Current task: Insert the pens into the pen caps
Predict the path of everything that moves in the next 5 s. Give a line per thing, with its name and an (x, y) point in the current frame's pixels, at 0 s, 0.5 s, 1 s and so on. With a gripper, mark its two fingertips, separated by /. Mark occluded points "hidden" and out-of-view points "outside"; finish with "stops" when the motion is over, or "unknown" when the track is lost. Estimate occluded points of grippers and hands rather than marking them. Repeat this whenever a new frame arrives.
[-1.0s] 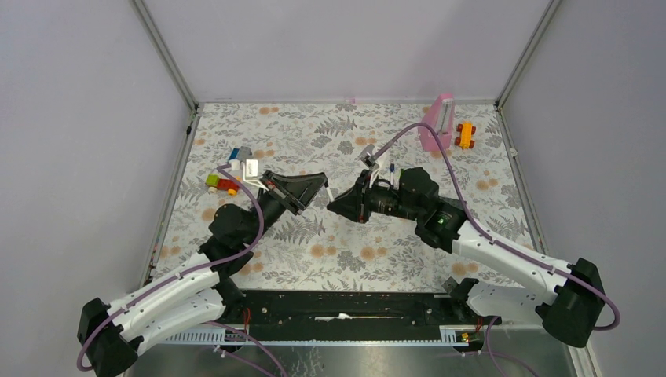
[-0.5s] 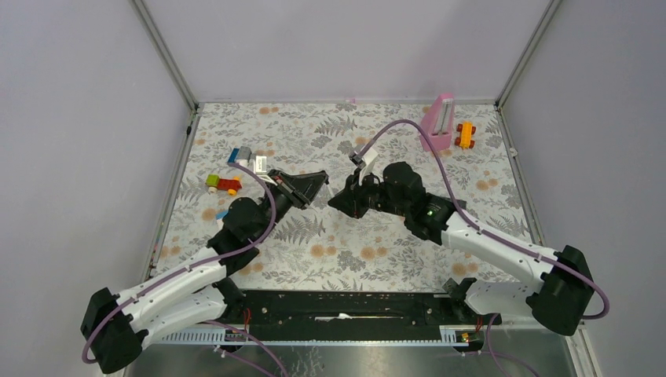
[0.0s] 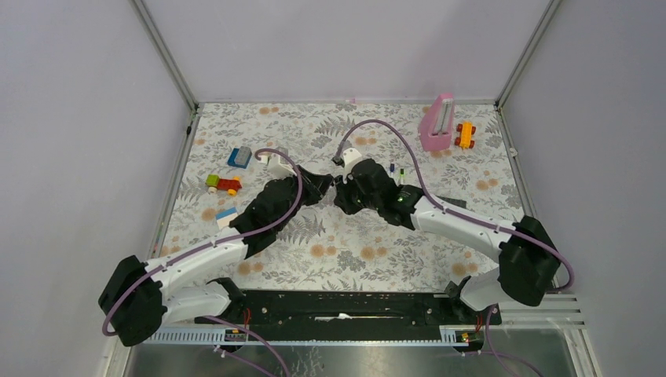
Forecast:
white pen: (335, 191) (332, 192) (333, 204) (334, 209) (336, 209) (338, 209) (339, 210) (339, 209) (341, 208) (345, 194) (348, 184)
black pen cap: (333, 181) (331, 183) (330, 192) (330, 195) (332, 196) (336, 197) (338, 197) (337, 195) (335, 193) (339, 178) (347, 167)
robot's left gripper: (331, 179)/(333, 179) (329, 183)/(330, 183) (329, 189)/(330, 189) (331, 192)/(332, 193) (333, 191)/(333, 192) (334, 193)/(336, 193) (337, 198)/(339, 197) (336, 193)/(338, 193) (334, 194)/(335, 194) (335, 212)/(339, 216) (314, 220)/(329, 229)
robot's right gripper: (336, 200)/(338, 198) (333, 204)/(335, 202) (331, 213)/(332, 212) (330, 221)/(329, 219) (333, 217)/(333, 215) (338, 215)/(339, 214) (339, 220)/(341, 219) (336, 218)/(336, 217) (339, 219)/(338, 217) (341, 210)/(341, 209) (353, 189)/(355, 189)

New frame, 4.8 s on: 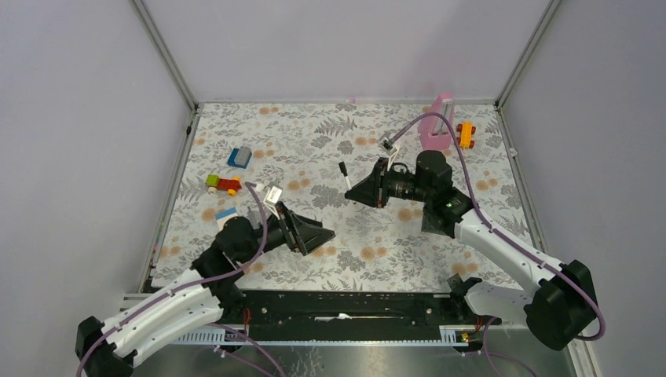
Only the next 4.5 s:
white pen: (348, 184) hidden hidden (378, 182) stops
black pen cap: (342, 169) (356, 162) (367, 157) hidden hidden hidden (379, 170) stops
robot's left gripper: (322, 223)/(334, 231) (277, 205)/(298, 206) (233, 211)/(260, 208) (224, 215)/(250, 211) (220, 216)/(247, 210) (222, 216)/(248, 211) (225, 215)/(252, 210) stops
robot's right gripper: (345, 194)/(346, 192) (370, 185)/(372, 184) (371, 185)/(373, 185) (378, 187)/(380, 187) (374, 186)/(382, 187) (366, 184)/(393, 186) (374, 171)/(400, 169) (380, 190)/(405, 183) stops

